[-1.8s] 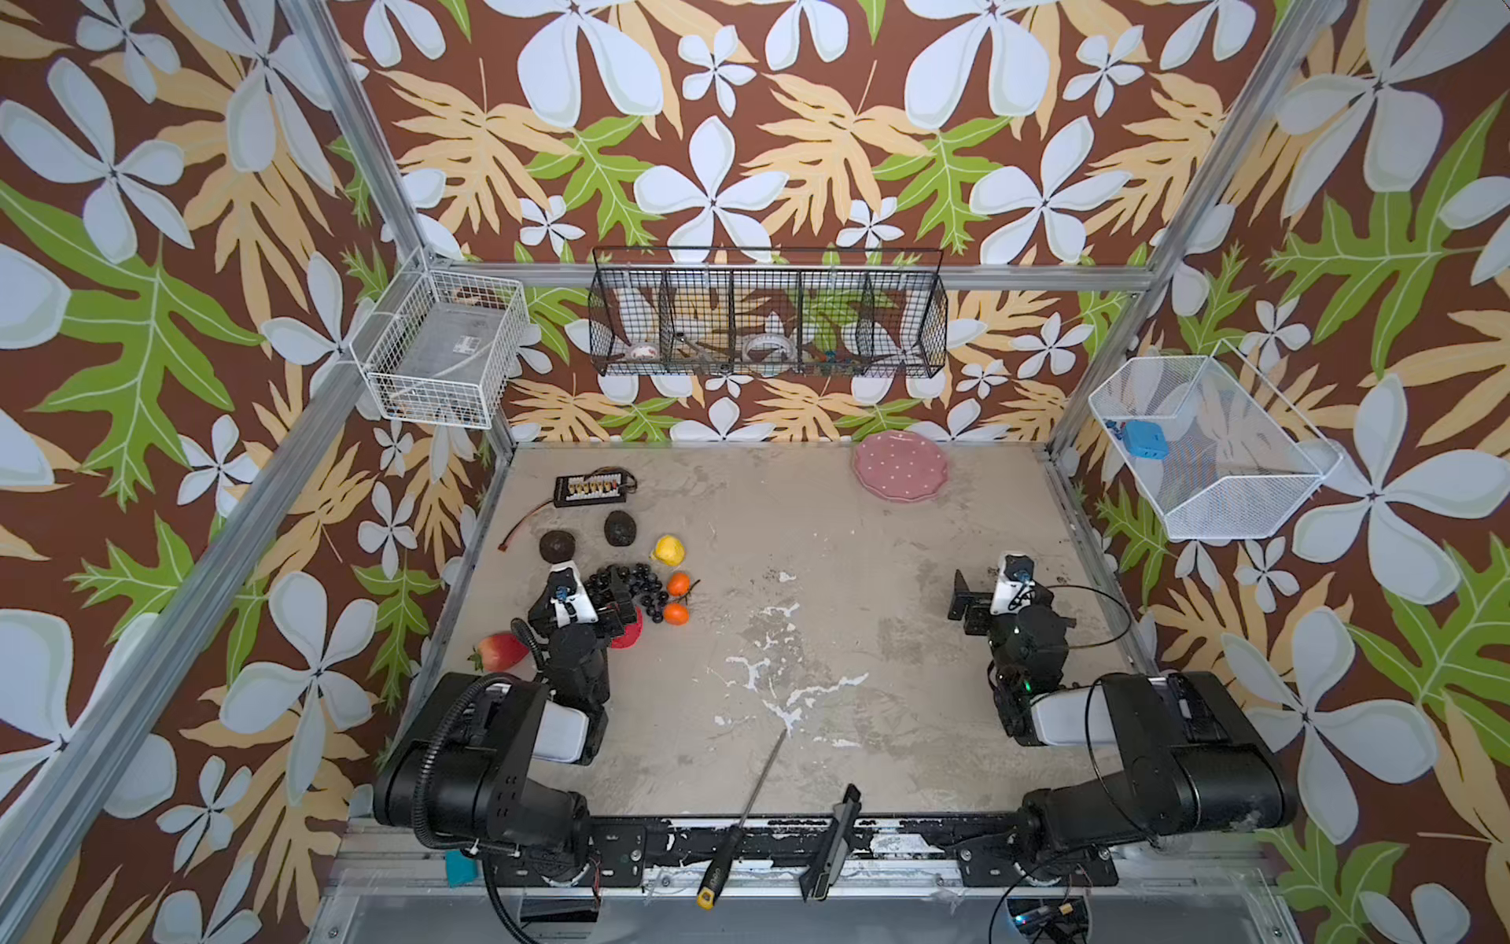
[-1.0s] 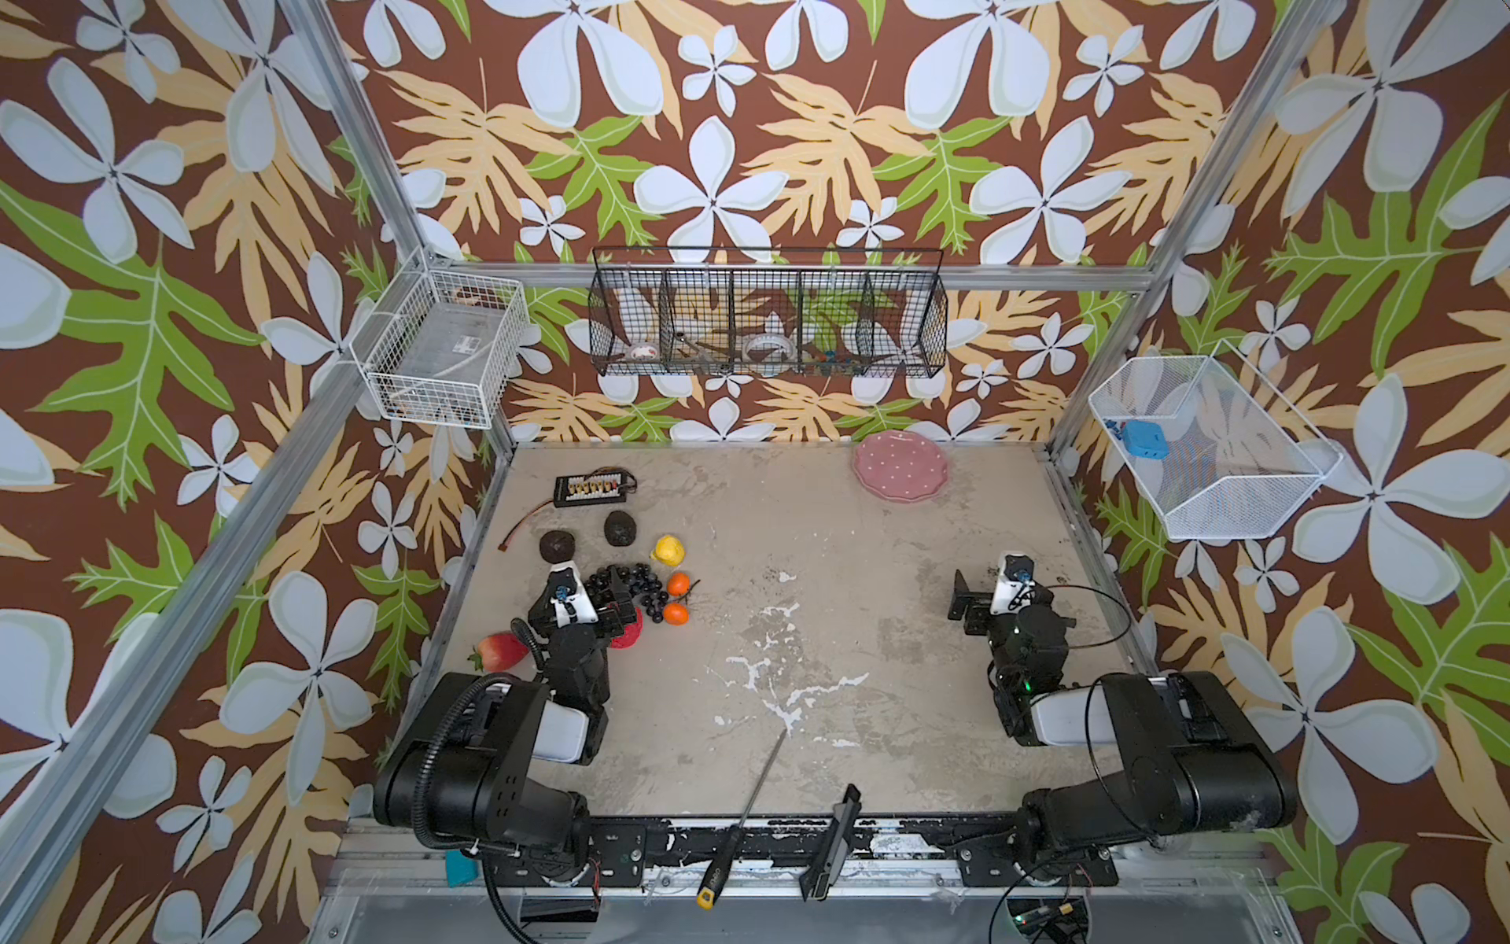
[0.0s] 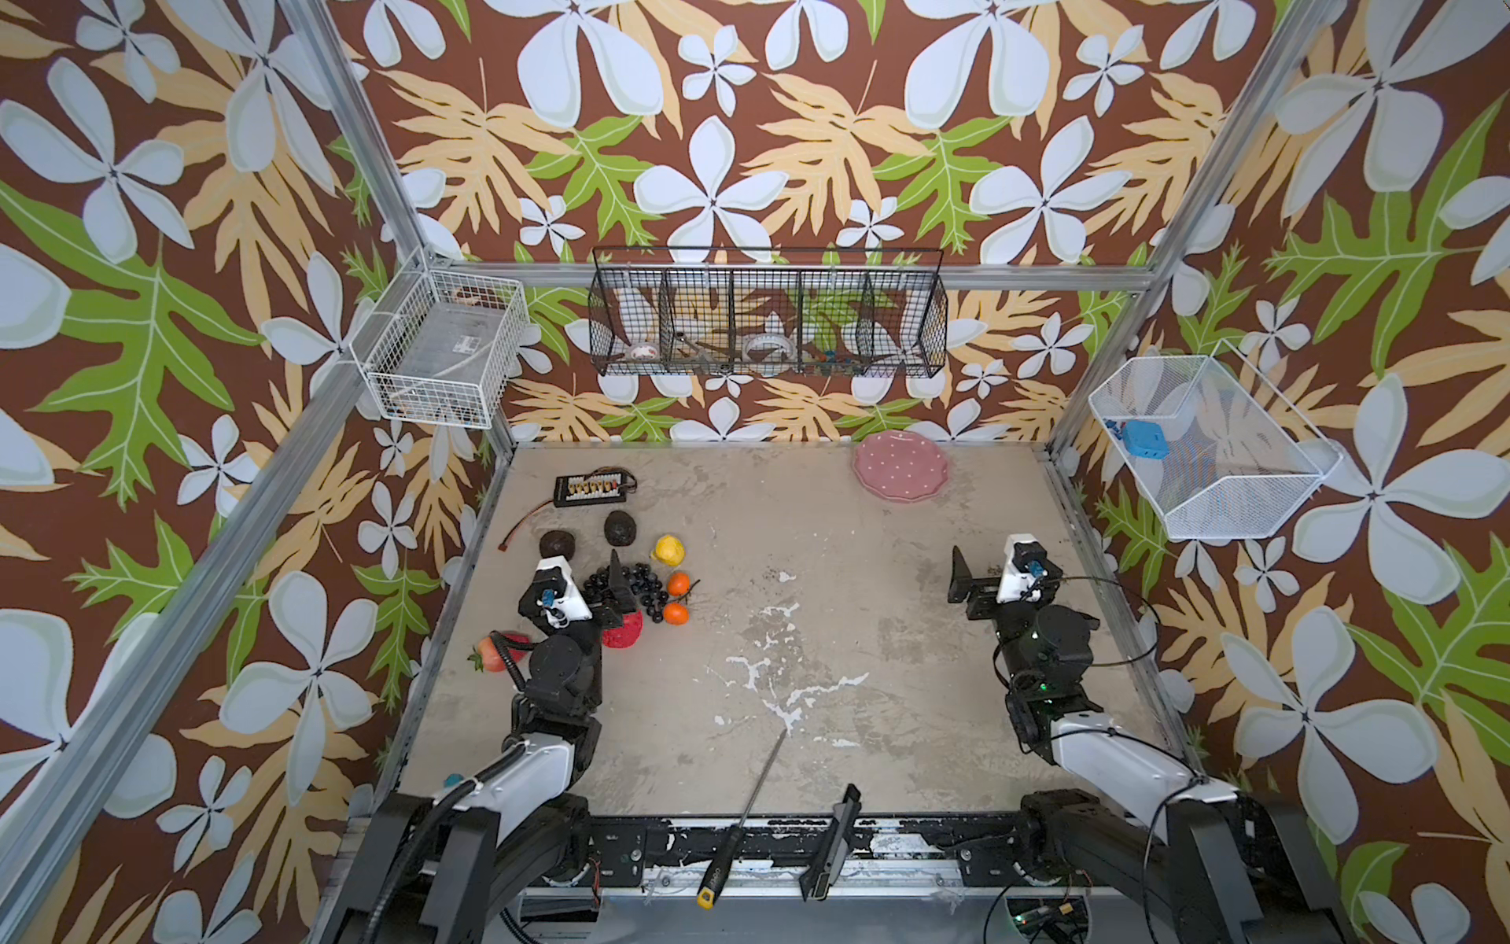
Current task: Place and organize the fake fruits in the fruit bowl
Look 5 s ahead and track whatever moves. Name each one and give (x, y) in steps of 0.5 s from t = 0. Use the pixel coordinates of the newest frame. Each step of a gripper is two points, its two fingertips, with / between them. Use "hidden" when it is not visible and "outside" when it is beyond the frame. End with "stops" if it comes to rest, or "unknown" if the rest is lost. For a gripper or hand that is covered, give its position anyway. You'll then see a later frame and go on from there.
pink dotted bowl: (901, 465) (901, 465) (901, 465) (901, 465) (900, 465) (892, 472) (873, 501) (844, 547) (809, 581) (793, 590) (793, 590)
robot's left gripper: (547, 565)/(612, 553) (569, 560)/(606, 535) (625, 598)/(665, 577) (639, 607)/(682, 590) (639, 608)/(683, 592) (640, 610)/(683, 593) (638, 610)/(682, 593) (637, 609)/(681, 591) (632, 611)/(677, 592) (632, 607)/(677, 586) (632, 569)/(684, 544)
robot's right gripper: (958, 548)/(1022, 545) (979, 505)/(1033, 520) (934, 495)/(976, 517) (915, 477)/(944, 495) (916, 480)/(939, 493) (923, 486)/(932, 491) (920, 513)/(924, 515) (896, 563)/(901, 565) (855, 597)/(861, 598) (839, 602)/(851, 603) (842, 584)/(874, 585)

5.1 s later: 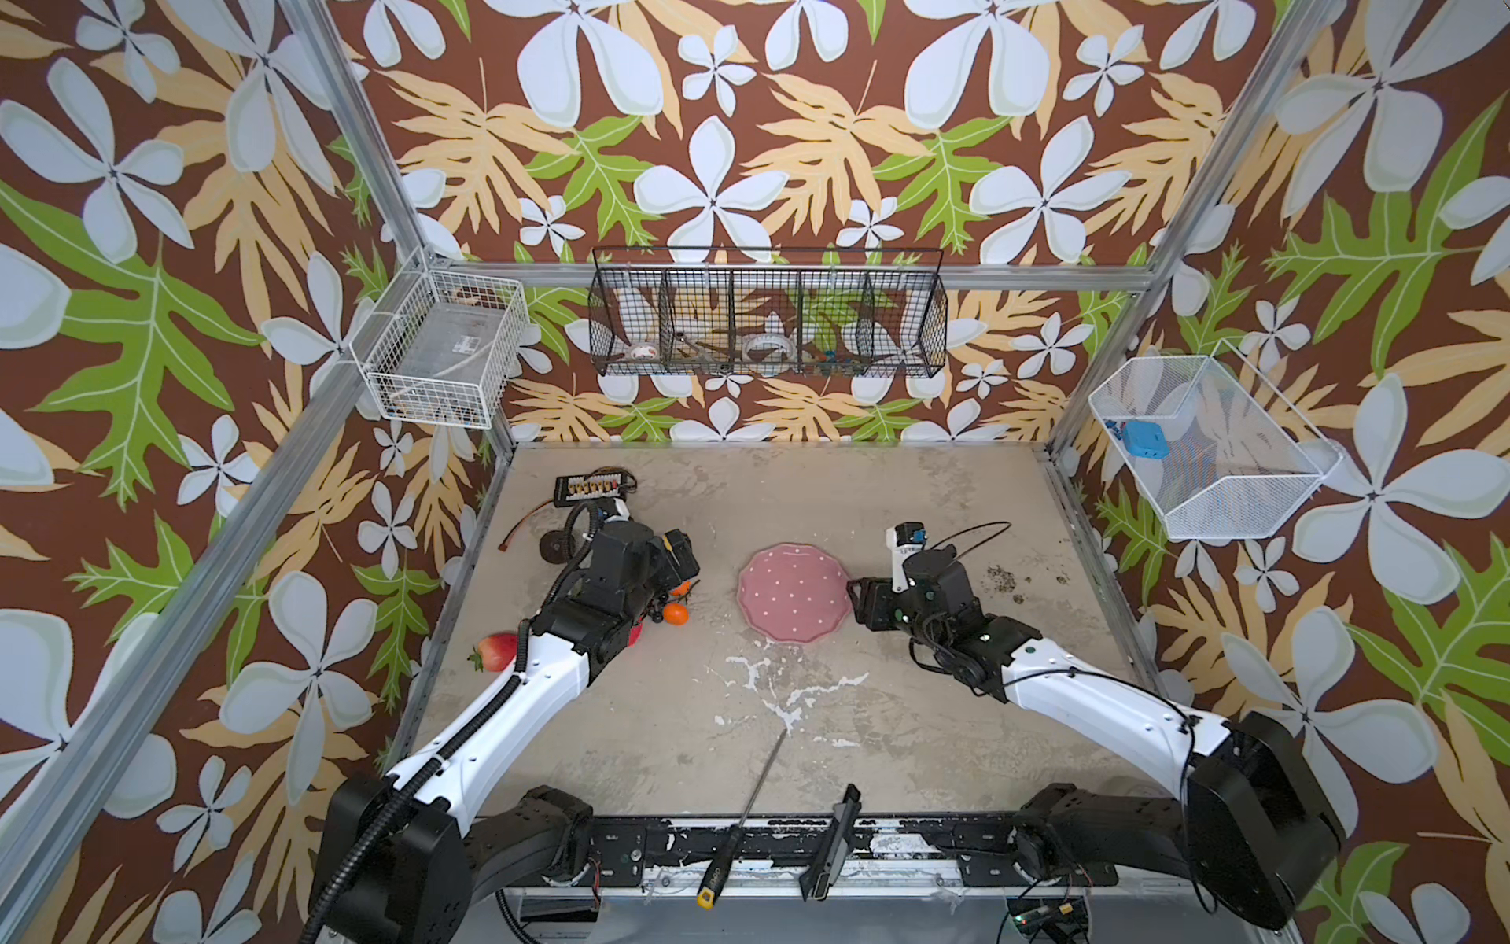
dark avocado: hidden hidden hidden (620, 526) (632, 528) (691, 537) (750, 547) (794, 569) (810, 598) (825, 607) (839, 616)
robot's left gripper: (634, 564)/(687, 539) (603, 528)/(653, 506) (600, 524)/(648, 511) (605, 537)/(643, 526) (610, 538)/(637, 530) (637, 501)/(666, 493) (742, 530)/(771, 531) (794, 569)/(821, 579) (806, 595)/(828, 616) (821, 597)/(840, 623) (839, 608)/(856, 637)
robot's right gripper: (849, 586)/(882, 585) (881, 619)/(921, 614) (891, 639)/(934, 630) (890, 640)/(934, 632) (892, 639)/(937, 632) (892, 636)/(937, 630) (910, 625)/(957, 623) (910, 623)/(958, 623) (868, 597)/(911, 595) (839, 617)/(870, 615) (834, 622)/(857, 621)

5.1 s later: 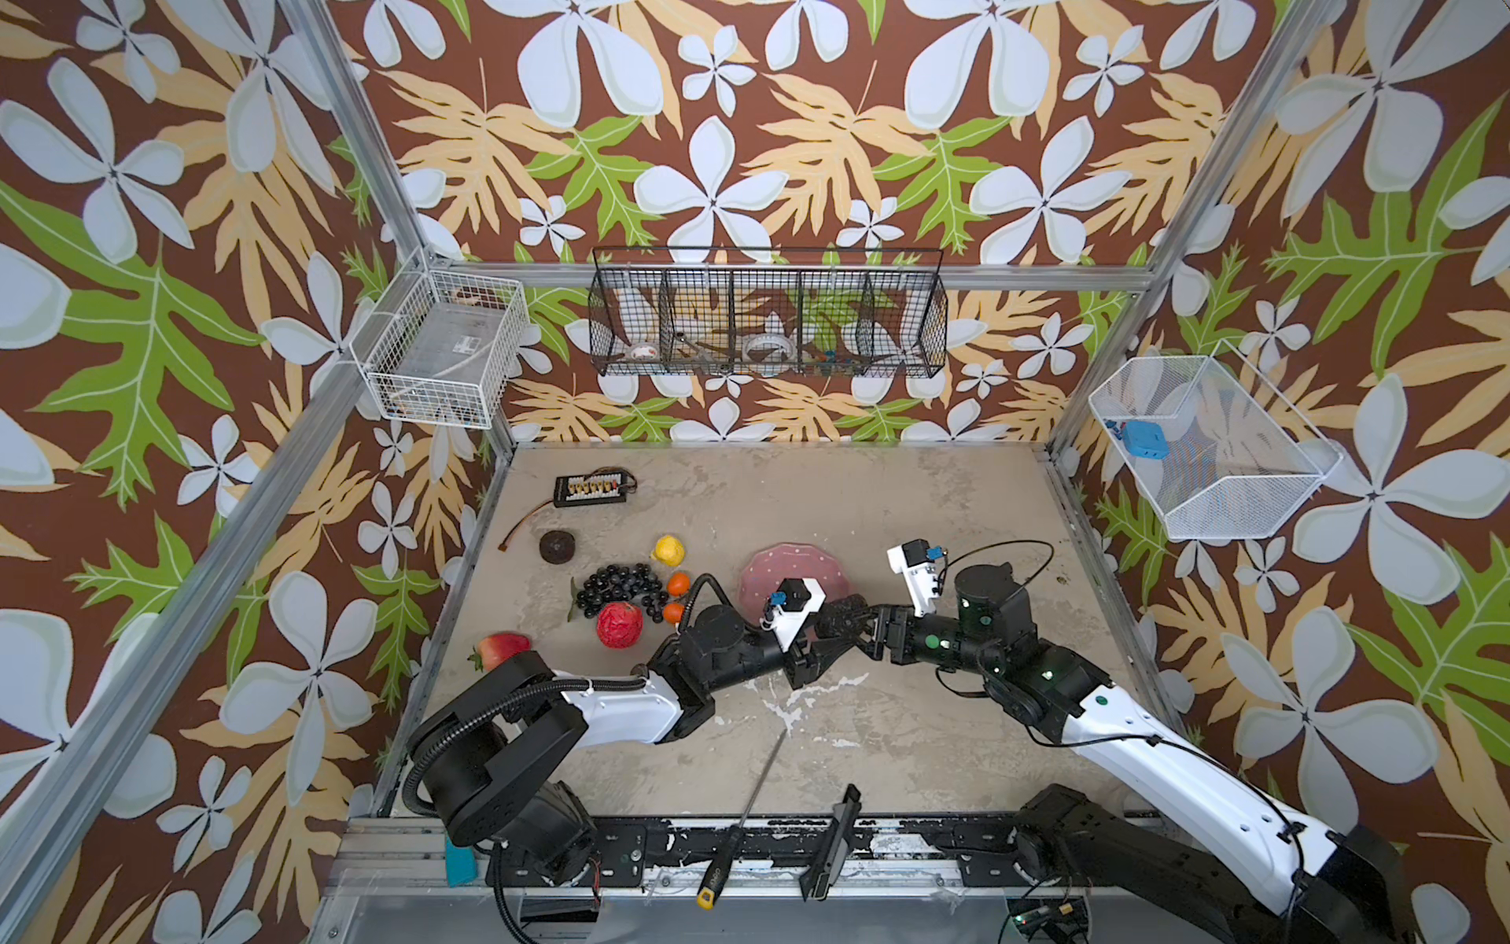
dark avocado: (842, 618) (850, 620) (852, 590) (821, 559) (810, 553) (805, 548) (802, 546) (794, 548) (768, 559) stops
robot's left gripper: (840, 609)/(858, 639) (847, 612)/(865, 642) (816, 607)/(852, 651) (700, 614)/(750, 627) (682, 629)/(733, 641) (680, 633)/(732, 645) (682, 634)/(733, 648) (682, 635)/(733, 648) (684, 637)/(735, 650) (682, 634)/(734, 645) (685, 567)/(739, 560)
robot's right gripper: (834, 621)/(855, 621) (839, 623)/(855, 623) (844, 592)/(865, 591) (810, 559)/(831, 557) (792, 553)/(814, 551) (792, 547)/(818, 545) (794, 547)/(826, 545) (789, 542)/(829, 540) (784, 541)/(824, 537) (788, 563)/(827, 556) (852, 579)/(896, 570)

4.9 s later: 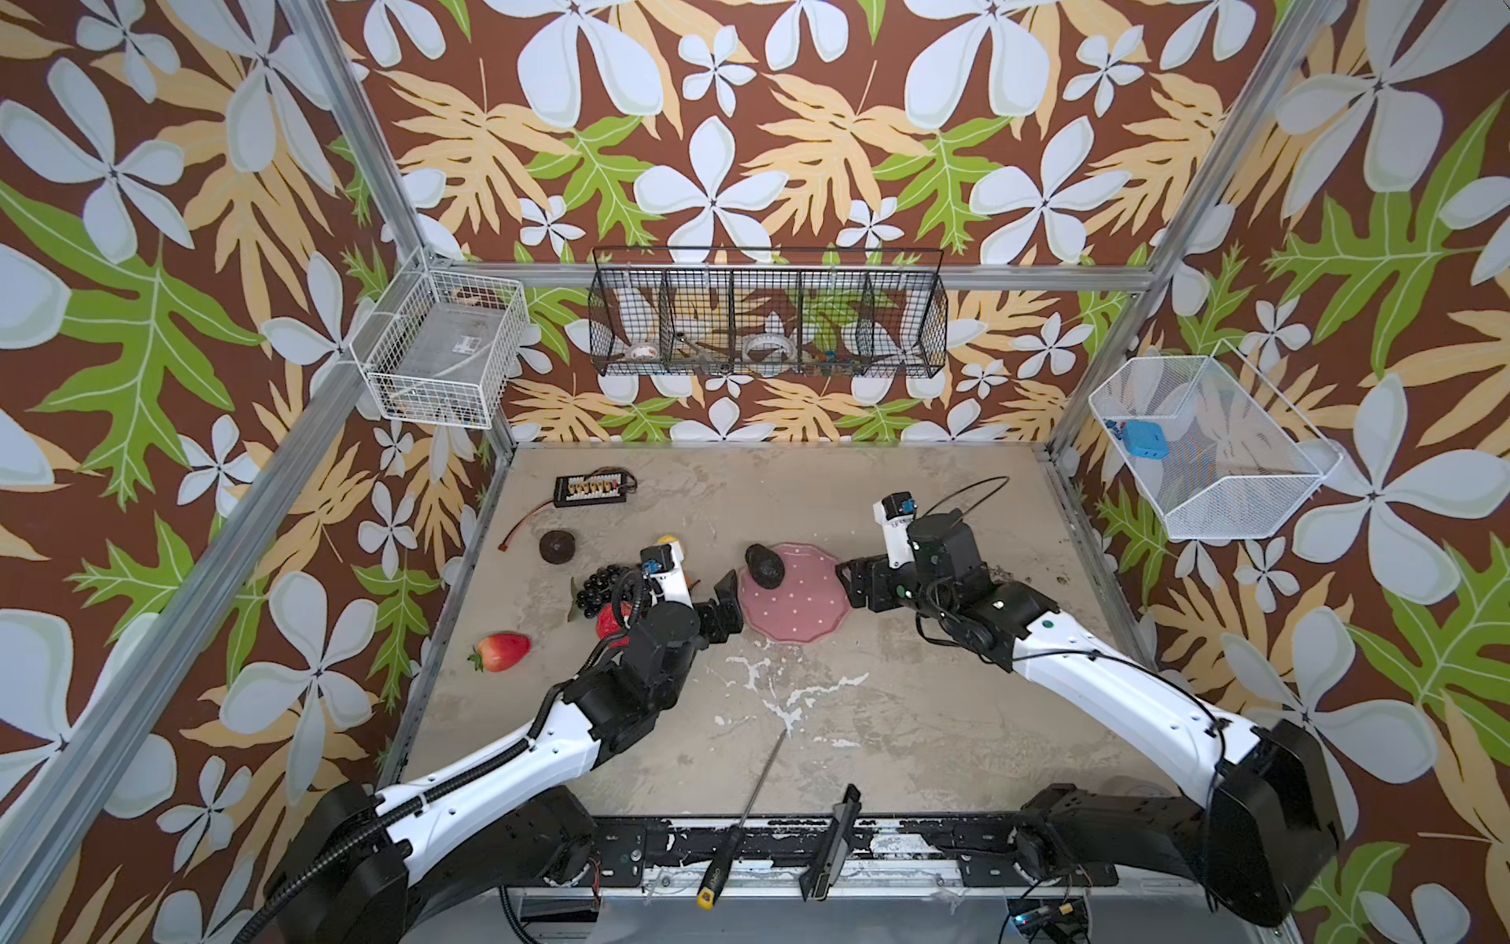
yellow pear: (668, 550) hidden hidden hidden hidden hidden hidden hidden (758, 594) (783, 637) (801, 662)
robot's left gripper: (681, 580)/(735, 575) (659, 544)/(705, 534) (663, 549)/(711, 530) (666, 559)/(710, 537) (662, 548)/(702, 527) (663, 542)/(698, 529) (664, 543)/(688, 535) (697, 541)/(724, 536) (759, 598)/(784, 605) (794, 635)/(811, 656) (807, 651)/(823, 682)
robot's right gripper: (837, 570)/(880, 562) (884, 614)/(929, 605) (889, 632)/(932, 623) (889, 636)/(932, 627) (889, 638)/(932, 629) (888, 639)/(931, 631) (887, 637)/(930, 630) (880, 605)/(923, 601) (879, 601)/(919, 599) (860, 617)/(890, 615) (837, 634)/(857, 631)

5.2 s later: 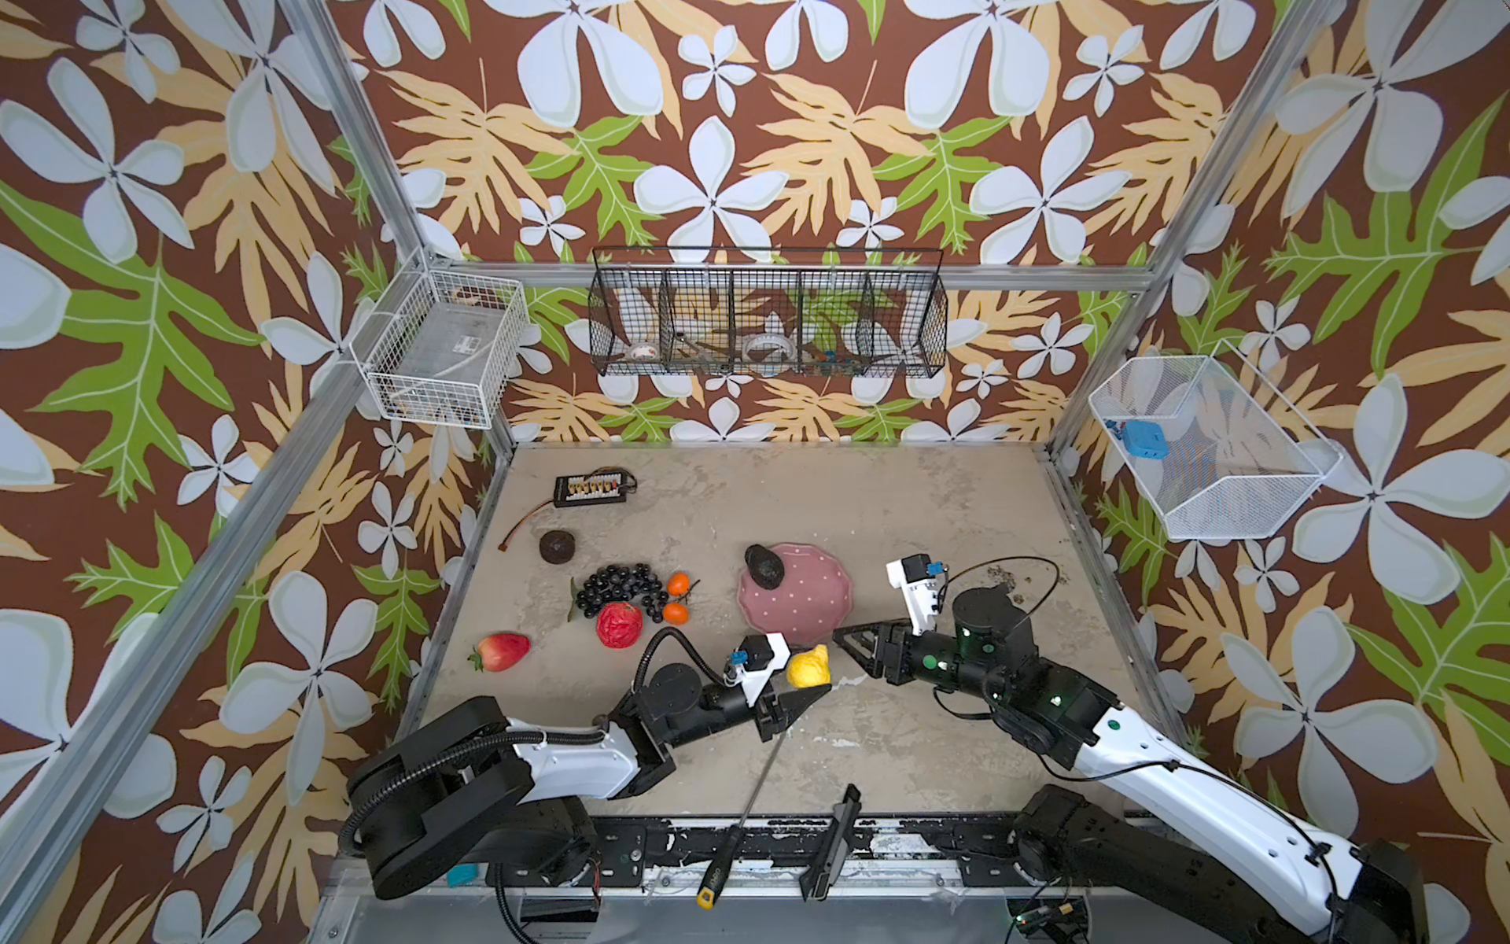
yellow pear: (807, 668) (817, 670) (820, 668) (823, 668) (826, 663) (833, 623) (821, 595) hidden hidden hidden hidden
robot's left gripper: (814, 653)/(829, 685) (824, 655)/(840, 688) (826, 653)/(843, 687) (826, 650)/(844, 683) (824, 642)/(848, 686) (762, 622)/(811, 670) (688, 620)/(748, 644) (661, 625)/(723, 642) stops
robot's right gripper: (834, 635)/(850, 632) (828, 641)/(836, 639) (829, 640)/(835, 639) (831, 636)/(832, 636) (832, 629)/(833, 629) (839, 593)/(840, 593) (812, 554)/(813, 554) (797, 535)/(798, 535) stops

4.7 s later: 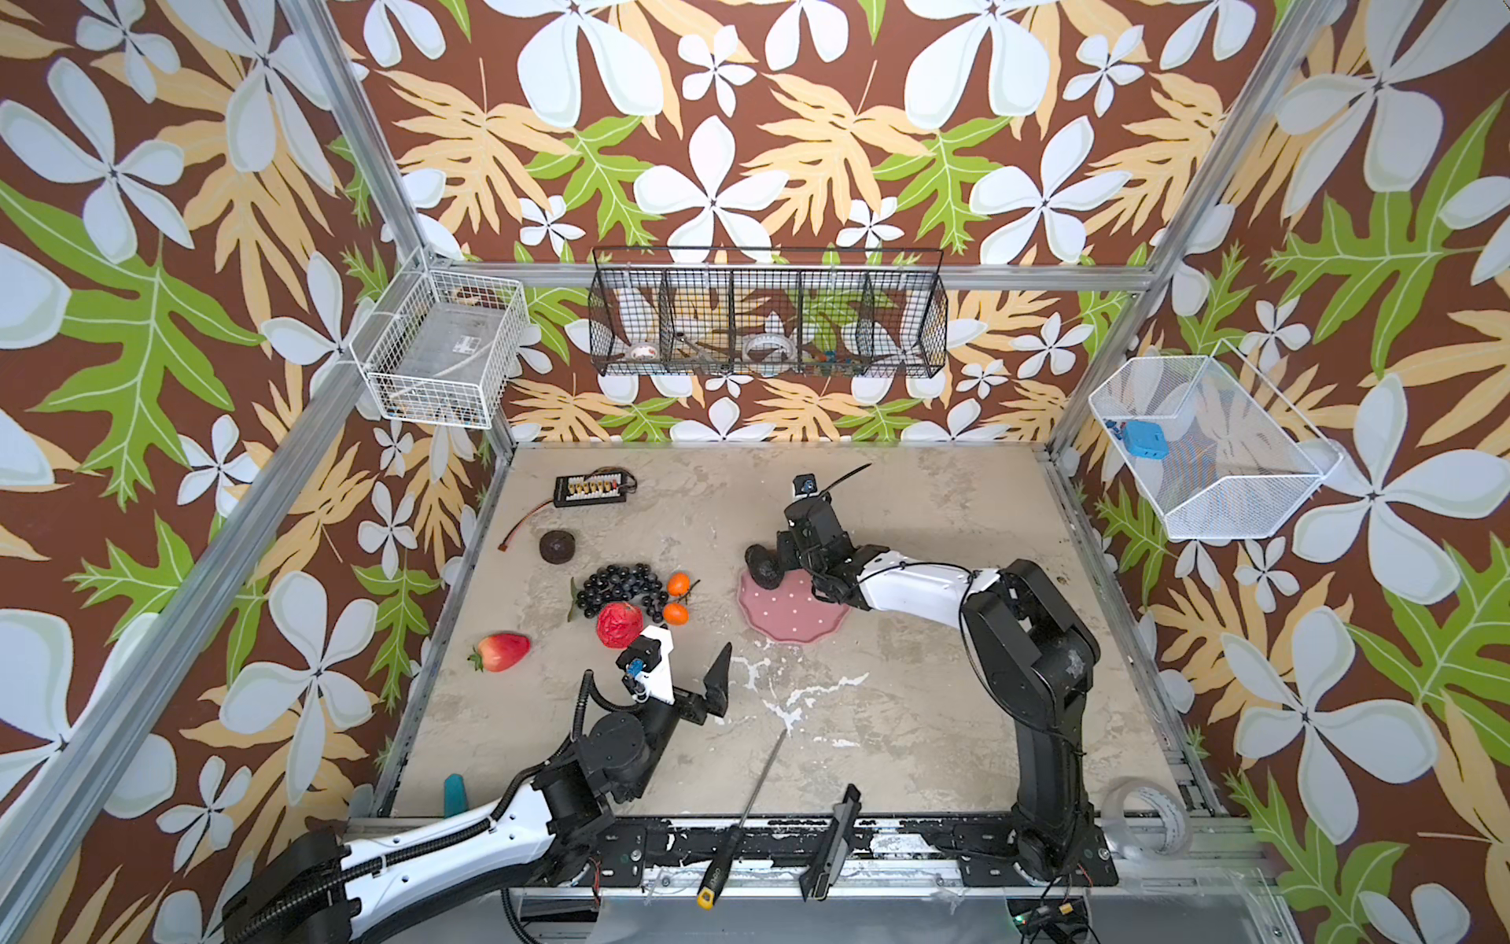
robot's left gripper: (667, 627)/(728, 645) (668, 627)/(729, 645) (667, 626)/(728, 645) (668, 627)/(729, 645) (676, 602)/(739, 616) (669, 549)/(732, 541) (582, 527)/(636, 501) (556, 538)/(605, 516) (546, 539)/(595, 516) (529, 538)/(577, 516) (540, 545)/(588, 522)
robot's right gripper: (792, 530)/(797, 529) (788, 527)/(804, 525) (786, 537)/(805, 535) (777, 534)/(807, 533) (790, 513)/(826, 511) (867, 572)/(905, 566) (894, 624)/(933, 615) (892, 635)/(930, 624) stops

